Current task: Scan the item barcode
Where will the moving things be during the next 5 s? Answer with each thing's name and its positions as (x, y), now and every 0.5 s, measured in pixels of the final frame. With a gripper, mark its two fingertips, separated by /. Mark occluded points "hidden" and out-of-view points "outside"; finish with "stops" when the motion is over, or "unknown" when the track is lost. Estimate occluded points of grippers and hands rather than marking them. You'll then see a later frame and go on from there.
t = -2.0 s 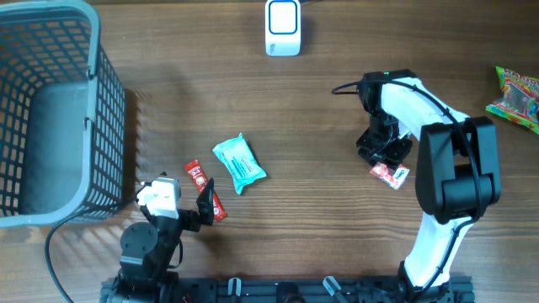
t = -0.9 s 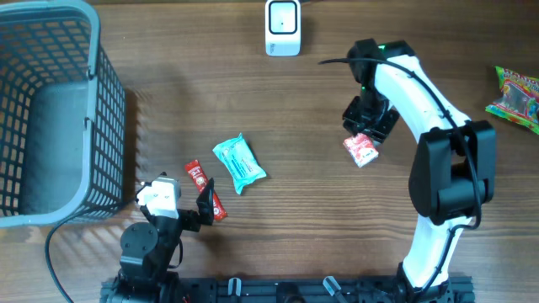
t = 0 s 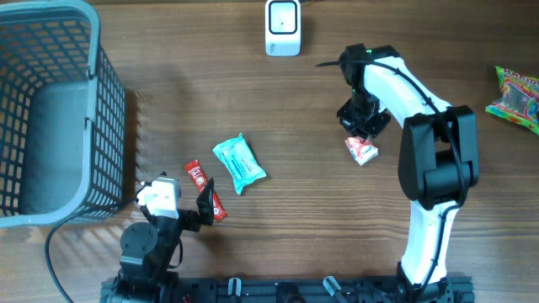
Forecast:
small red and white packet: (361, 150) (324, 145) (293, 133) (277, 102) hidden hidden hidden hidden hidden (465, 76) (465, 76)
robot's right gripper: (359, 138)/(363, 140) (321, 134)/(322, 134) (288, 131)/(289, 132) (276, 67)/(277, 67) outside outside outside (489, 57)/(490, 57) (365, 62)/(402, 59) (255, 144)/(272, 131) (233, 160)/(254, 148)

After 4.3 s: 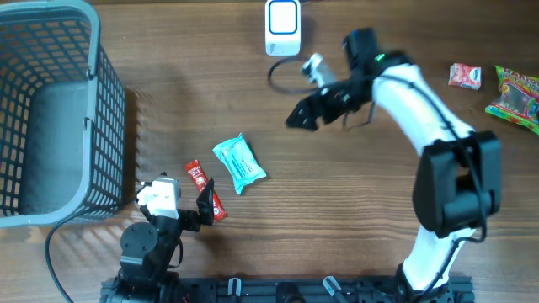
teal wipes packet: (239, 163) (238, 167) (237, 171) (237, 175) (247, 155) (263, 143) (268, 112) (276, 54) (278, 21) (309, 46) (410, 85)
robot's right gripper: (287, 124)/(305, 113) (230, 158)/(249, 143) (239, 165)/(258, 155) (245, 175)/(246, 175) (258, 153)/(258, 154) (273, 150)/(273, 150) (278, 133)/(278, 134) (288, 42)/(289, 42) (277, 31)/(277, 32) (280, 53)/(280, 54) (437, 95)/(437, 96)

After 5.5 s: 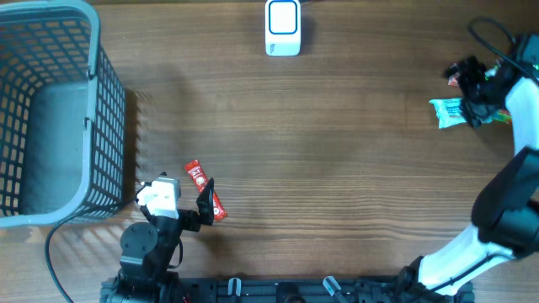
red stick sachet: (205, 190) (205, 190) (205, 190) (205, 190) (205, 190) (207, 199) (271, 158) (284, 153) stops
robot's left gripper: (168, 173)/(210, 180) (162, 170)/(206, 175) (117, 155)/(183, 173) (75, 182)/(160, 197) (77, 182)/(161, 196) (82, 179)/(164, 194) (119, 172)/(184, 191) (155, 174)/(204, 191) (170, 167)/(215, 183) (169, 166)/(213, 176) (169, 166)/(213, 176)
robot's right gripper: (441, 74)/(460, 109) (327, 90)/(362, 101) (259, 128)/(293, 122) (199, 207)/(229, 182) (198, 191)/(222, 175) (206, 198)/(206, 198) (287, 148)/(287, 148) (281, 140)/(308, 148) (296, 144)/(330, 150) (265, 152)/(294, 145) (267, 155)/(297, 149)

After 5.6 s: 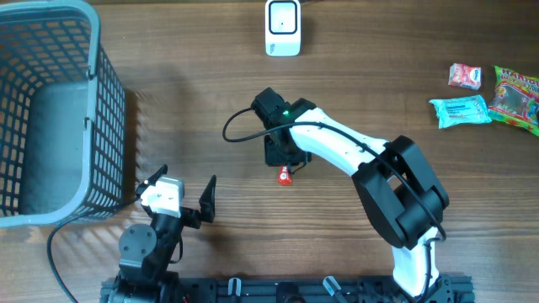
red stick sachet: (285, 154) (250, 138) (230, 114) (223, 103) (218, 106) (199, 97) (197, 82) (193, 69) (247, 41) (271, 29) (265, 39)
robot's right gripper: (283, 161)/(284, 161) (247, 149)/(247, 149) (229, 121)/(229, 121) (223, 114)/(223, 113) (222, 115)/(222, 114) (189, 96)/(189, 95) (190, 80)/(190, 80) (187, 71)/(187, 70) (247, 49)/(247, 49) (261, 17)/(262, 17) (251, 33)/(252, 33)

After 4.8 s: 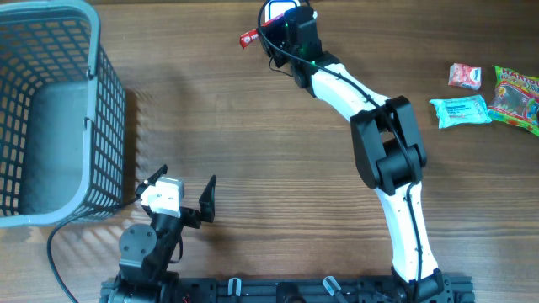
red stick sachet: (267, 29) (262, 54) (435, 82) (462, 118) (483, 146) stops
robot's right gripper: (258, 30)/(258, 30) (261, 59)/(261, 59) (435, 86)/(435, 86) (478, 130)/(485, 152) (479, 40)/(507, 79) (461, 136)/(505, 158) (440, 180)/(514, 154) (401, 160)/(456, 141) (393, 150)/(442, 142) (379, 158)/(425, 152) (378, 158)/(425, 151)

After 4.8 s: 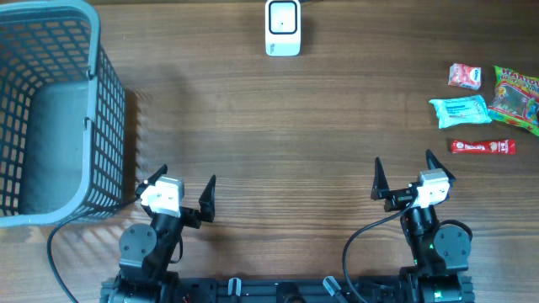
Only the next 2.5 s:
robot's left gripper: (169, 166)/(212, 176) (169, 166)/(212, 176) (151, 158)/(198, 164) (144, 159)/(190, 161) stops

